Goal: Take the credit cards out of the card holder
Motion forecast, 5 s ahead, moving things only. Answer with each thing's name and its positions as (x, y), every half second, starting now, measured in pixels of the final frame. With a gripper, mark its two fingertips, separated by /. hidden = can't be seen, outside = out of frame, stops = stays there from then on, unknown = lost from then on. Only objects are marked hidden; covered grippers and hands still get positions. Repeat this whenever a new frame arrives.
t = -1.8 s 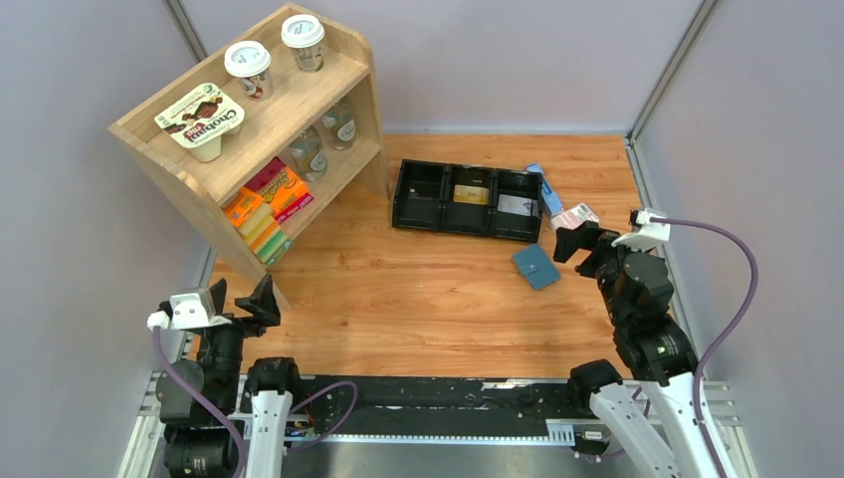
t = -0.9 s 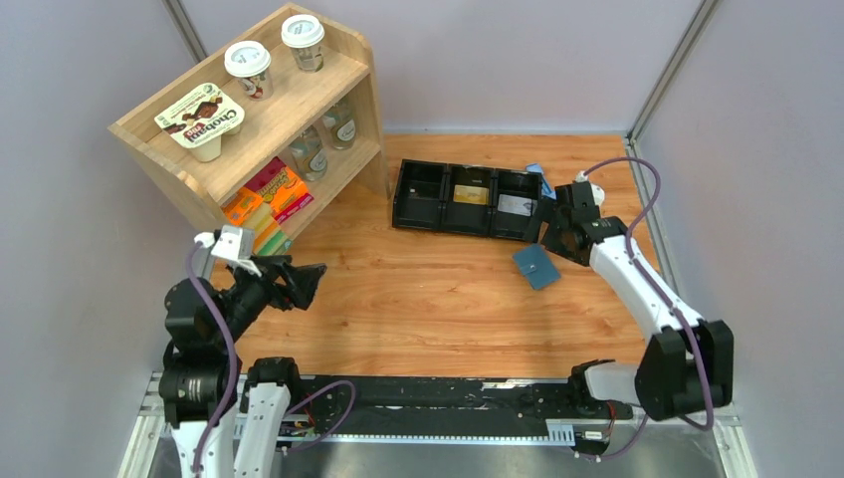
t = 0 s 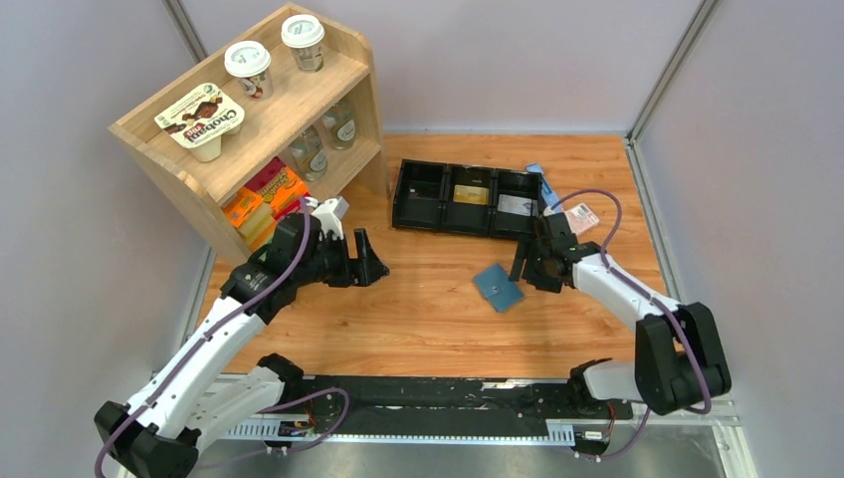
blue card holder: (497, 288) (496, 289) (489, 291) (483, 292) (480, 292) (478, 293) (475, 293) (472, 292) stops
robot's left gripper: (360, 270)/(387, 269) (376, 277)/(404, 275) (389, 294)/(418, 293) (415, 290)/(445, 293) (437, 285)/(464, 291) (460, 287)/(478, 292) (458, 291)/(475, 296) (462, 291)/(467, 294) (455, 293)/(455, 293) (452, 281)/(466, 285) (462, 290)/(472, 295)
robot's right gripper: (511, 277)/(536, 285) (500, 282)/(519, 288) (494, 293)/(509, 297) (490, 294)/(502, 298) (487, 295)/(487, 295) (488, 298)/(489, 299) (486, 297)/(486, 298) (483, 296)/(483, 296) stops

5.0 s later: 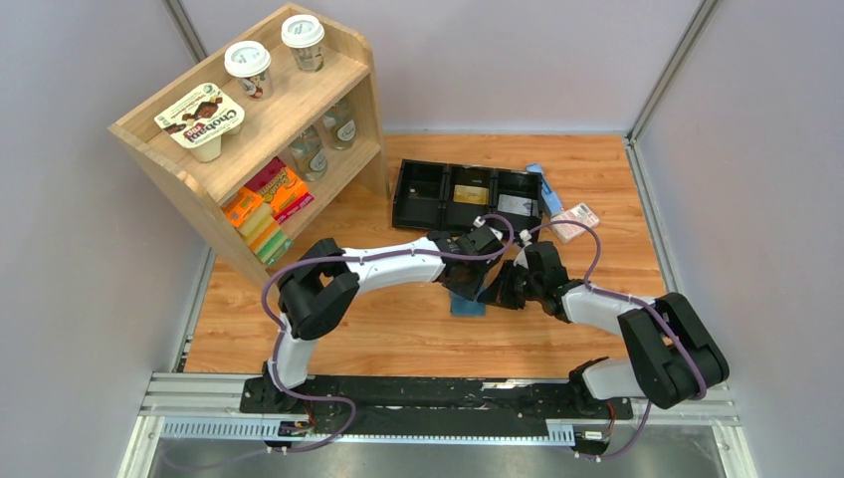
blue card holder: (467, 294) (467, 294) (467, 294) (462, 298) (462, 300) (460, 299) (456, 298) (454, 299) (450, 297) (440, 296) (437, 297)
robot's left gripper: (461, 290)/(471, 296) (463, 293)/(465, 294) (452, 289)/(452, 289) (429, 300)/(429, 300) (429, 300)/(429, 300) (425, 298)/(425, 298) (417, 299)/(417, 299) (407, 301)/(407, 301) (408, 294)/(408, 294) (446, 276)/(446, 276) (403, 282)/(416, 282)
robot's right gripper: (479, 299)/(479, 299) (479, 299)/(479, 299) (479, 298)/(479, 299) (470, 288)/(499, 294) (453, 298)/(489, 292) (444, 303)/(479, 292) (455, 289)/(476, 283) (484, 294)/(487, 294) (469, 297)/(472, 296) stops

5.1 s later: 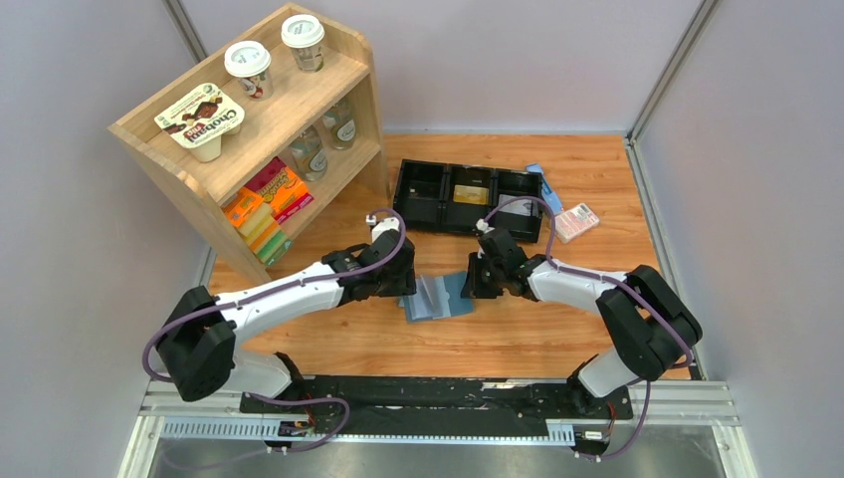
blue card holder: (438, 297) (439, 297) (444, 295) (450, 293) (455, 291) (451, 297) (448, 303) (442, 305) stops
robot's left gripper: (394, 285)/(414, 284) (390, 300)/(405, 300) (411, 290)/(411, 290) (452, 283)/(452, 283) (455, 271)/(455, 271) (438, 285)/(438, 285) (403, 302)/(403, 302) (398, 313)/(398, 313) (400, 313)/(400, 313) (401, 314)/(401, 314) (386, 313)/(394, 312)
robot's right gripper: (463, 294)/(466, 294) (463, 294)/(465, 294) (458, 293)/(466, 294) (479, 288)/(505, 289) (492, 280)/(521, 281) (479, 287)/(499, 287) (461, 295)/(475, 296) (456, 299)/(469, 300) (453, 304)/(464, 305) (430, 302)/(439, 302) (410, 311)/(425, 310)

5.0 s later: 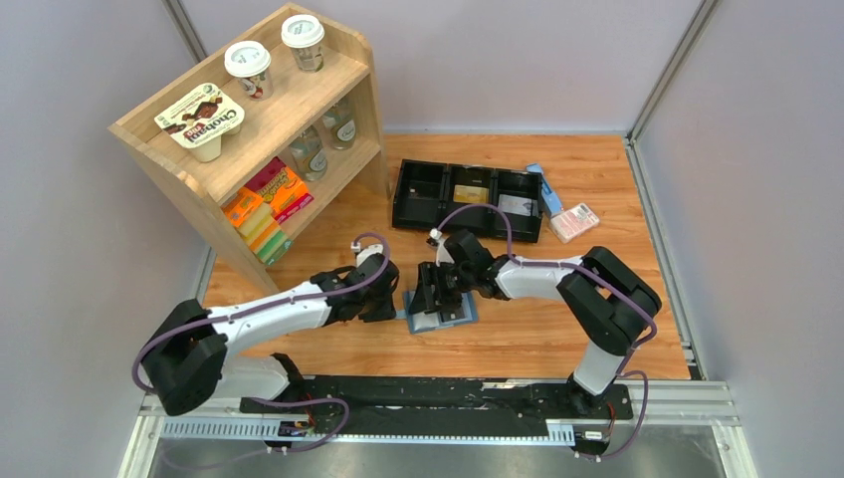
robot's left gripper: (387, 313)/(394, 312) (396, 288)/(404, 287) (405, 282)/(413, 281) (415, 288)/(422, 287) (431, 289)/(437, 288) (430, 303)/(436, 302) (424, 306)/(432, 304) (434, 298)/(442, 295) (433, 302)/(441, 299) stops
robot's right gripper: (410, 311)/(426, 310) (419, 301)/(427, 300) (419, 301)/(423, 301) (422, 293)/(430, 292) (449, 283)/(455, 282) (459, 299)/(465, 298) (458, 303)/(463, 302) (458, 302)/(462, 302) stops

